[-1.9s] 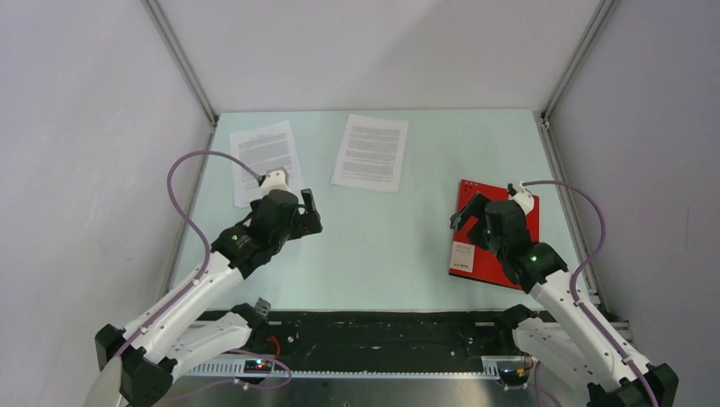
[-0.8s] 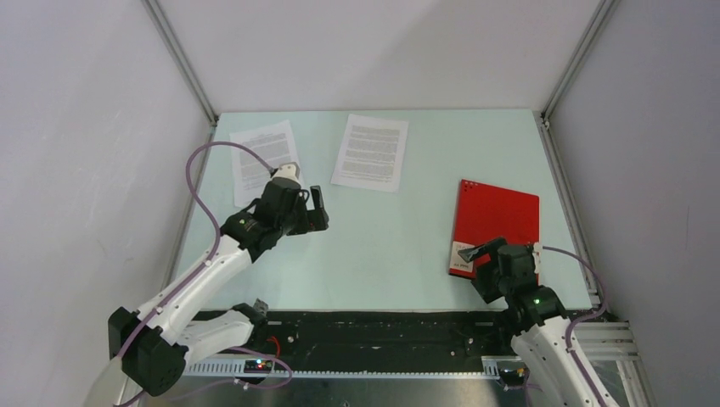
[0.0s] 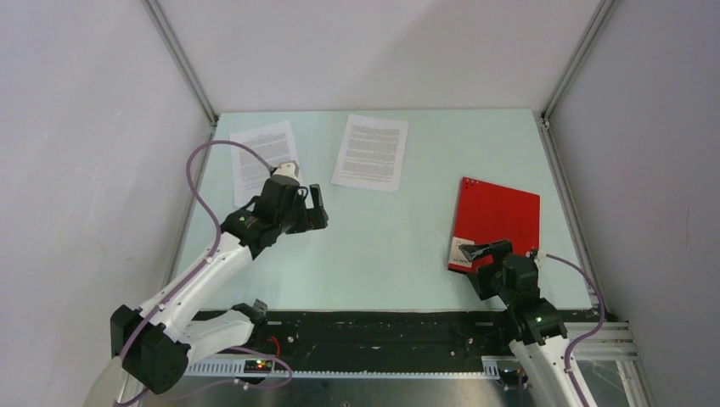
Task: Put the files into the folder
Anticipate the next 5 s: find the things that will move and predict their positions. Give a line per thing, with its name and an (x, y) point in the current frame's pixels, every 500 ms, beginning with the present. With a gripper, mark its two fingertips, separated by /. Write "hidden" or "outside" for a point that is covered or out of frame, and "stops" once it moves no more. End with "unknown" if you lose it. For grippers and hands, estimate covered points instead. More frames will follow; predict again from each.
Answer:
red folder with black interior: (496, 232) (497, 224) (498, 217) (500, 216) (500, 213) (494, 209) (489, 206) (437, 223) (409, 232) stops
robot's left gripper: (293, 220)/(325, 216) (295, 214)/(327, 209) (296, 214)/(327, 209) (297, 215)/(328, 211) (298, 214)/(329, 209) (299, 214)/(330, 210) (301, 208)/(332, 203) (305, 213)/(334, 204) (293, 209)/(321, 197) (290, 217)/(318, 206) (289, 221)/(317, 209)
robot's right gripper: (461, 247)/(468, 273) (464, 241)/(469, 267) (467, 233)/(471, 258) (473, 230)/(476, 253) (477, 232)/(479, 251) (484, 240)/(484, 240) (461, 230)/(461, 230) (402, 258)/(409, 255) (371, 269)/(399, 250) (412, 232)/(425, 229) (410, 232)/(417, 231)

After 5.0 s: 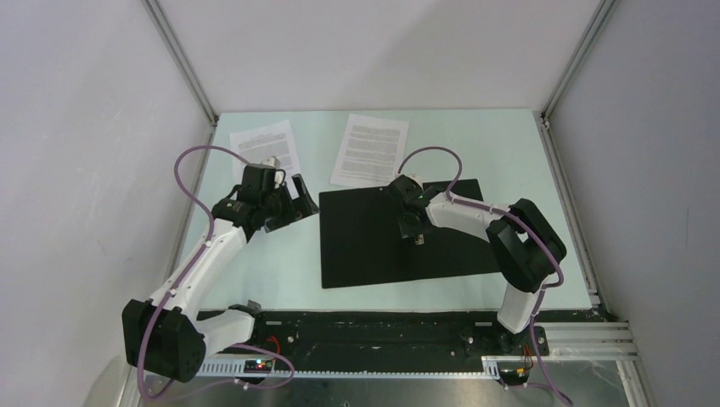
red folder with black interior: (407, 233) (404, 237) (391, 249) (376, 260) stops
robot's left gripper: (289, 221)/(317, 209) (287, 221)/(316, 209) (289, 224)/(317, 213) (312, 242)/(337, 229) (318, 259)/(342, 244) stops
robot's right gripper: (410, 233)/(418, 231) (414, 234)/(414, 234) (399, 247)/(399, 247) (384, 259)/(384, 259) (374, 260)/(381, 258) (379, 260)/(382, 259) (381, 271)/(384, 270) stops

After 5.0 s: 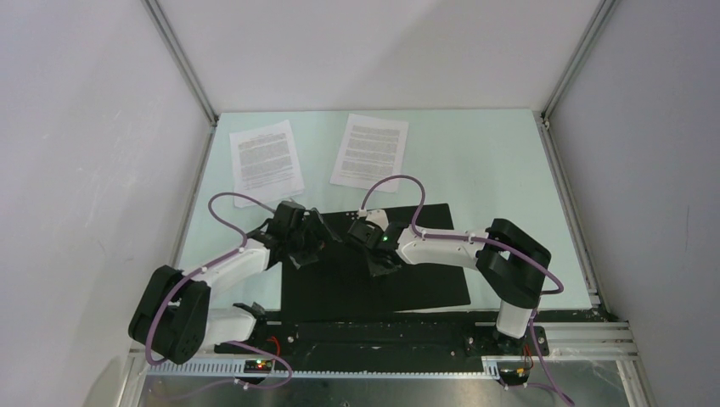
robot's left gripper: (316, 257)/(338, 240) (316, 257)/(337, 238) (307, 254)/(326, 232) (307, 254)/(326, 232) (307, 254)/(325, 232) (309, 254)/(326, 230) (308, 251)/(325, 228) (299, 254)/(324, 236) (304, 237)/(332, 224) (303, 230)/(331, 218) (297, 222)/(326, 211)
robot's right gripper: (380, 269)/(382, 268) (381, 269)/(383, 269) (382, 270)/(384, 269) (383, 269)/(385, 269) (384, 269)/(386, 269) (387, 266)/(388, 266) (390, 258)/(391, 258) (388, 250)/(396, 250) (390, 242)/(403, 241) (390, 265)/(390, 265) (378, 242)/(378, 242)

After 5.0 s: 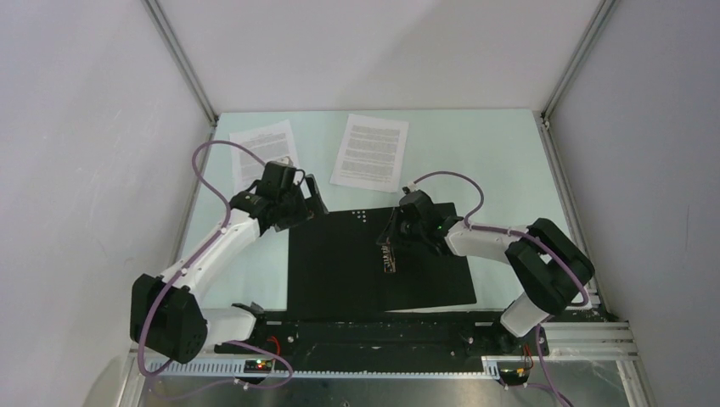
robot's left gripper: (296, 222)/(325, 211) (297, 213)/(327, 203) (302, 177)/(331, 167) (318, 164)/(344, 159) (321, 175)/(341, 170) (326, 180)/(342, 173) (327, 184)/(341, 175) (331, 186)/(341, 175) (335, 184)/(339, 180) stops
robot's right gripper: (378, 242)/(378, 242) (375, 227)/(376, 227) (371, 190)/(385, 195) (393, 184)/(408, 193) (390, 181)/(404, 189) (389, 180)/(402, 187) (389, 179)/(401, 187) (389, 178)/(401, 186) (389, 178)/(401, 186) (389, 178)/(401, 186) (395, 174)/(407, 182)

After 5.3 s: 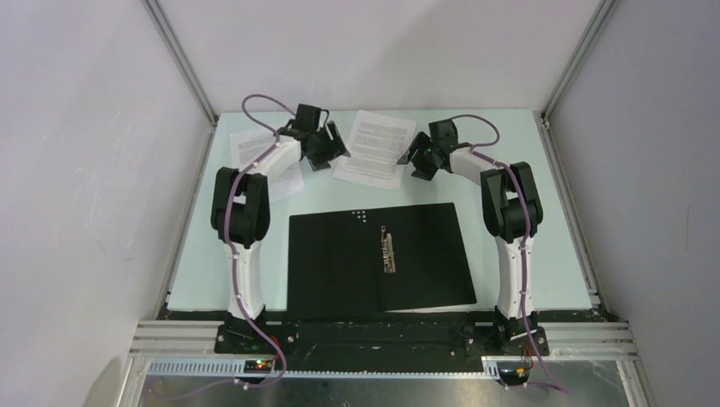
printed white paper sheet: (375, 150) (374, 150) (371, 150) (371, 153) (374, 158) (376, 165) (372, 168) (374, 163) (375, 166) (385, 180) (421, 226)
robot's left gripper: (330, 166)/(348, 155) (332, 162)/(349, 152) (349, 170)/(362, 161) (355, 176)/(358, 174) (361, 167)/(364, 165) (364, 176)/(367, 172) (361, 187)/(365, 183) (364, 178)/(366, 174) (364, 180)/(367, 177) (359, 202)/(368, 188) (322, 247)/(341, 232)
robot's right gripper: (399, 163)/(412, 174) (395, 158)/(409, 168) (385, 154)/(399, 164) (389, 160)/(403, 172) (395, 169)/(407, 183) (389, 170)/(397, 185) (389, 173)/(395, 186) (388, 174)/(397, 189) (387, 175)/(392, 190) (393, 177)/(393, 177) (456, 230)/(456, 230)

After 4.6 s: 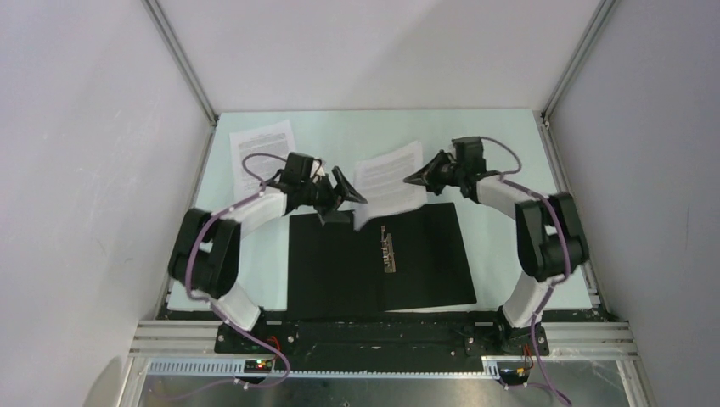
printed white paper sheet: (389, 184) (433, 242) (431, 245) (421, 251) (421, 257) (418, 258) (423, 260) stops
robot's left gripper: (350, 218)/(366, 201) (318, 249)/(337, 235) stops
robot's right gripper: (406, 180)/(406, 180) (463, 242)/(463, 242) (460, 246)/(460, 246) (449, 252)/(449, 252) (452, 253)/(452, 253) (445, 258)/(445, 258) (443, 256)/(454, 260) (448, 259)/(470, 268) (445, 262)/(468, 273) (447, 259)/(472, 272) (446, 248)/(470, 261)

